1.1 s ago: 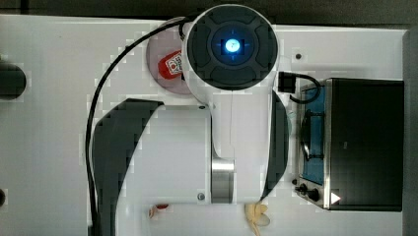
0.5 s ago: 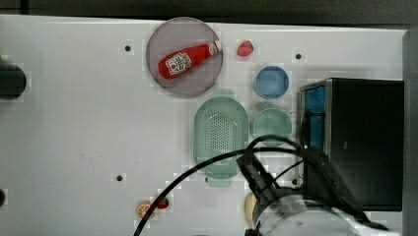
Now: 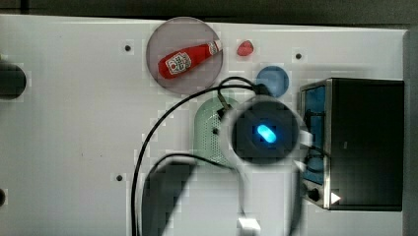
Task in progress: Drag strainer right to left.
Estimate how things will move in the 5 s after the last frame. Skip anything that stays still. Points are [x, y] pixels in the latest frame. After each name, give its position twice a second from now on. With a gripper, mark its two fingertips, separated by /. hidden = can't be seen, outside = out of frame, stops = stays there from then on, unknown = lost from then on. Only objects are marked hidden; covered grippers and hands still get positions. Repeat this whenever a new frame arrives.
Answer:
green oval strainer: [221, 138] [221, 138] [221, 138] [218, 137] [211, 136] [194, 138] [168, 142] [146, 140] [124, 134] [100, 131] [88, 134]
gripper: [246, 159]/[225, 124] [217, 169]/[210, 139] [217, 152]/[213, 124] [205, 161]/[203, 135] [193, 156]/[191, 130] [176, 155]/[175, 129] [148, 165]/[146, 139] [124, 159]/[124, 132] [108, 148]/[108, 121] [90, 152]/[91, 126] [73, 156]/[73, 130]

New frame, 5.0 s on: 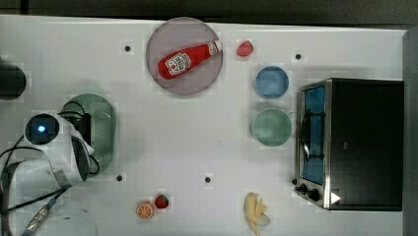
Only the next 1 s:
gripper: [75, 156]/[75, 130] [75, 159]/[74, 133] [103, 137]/[89, 106]

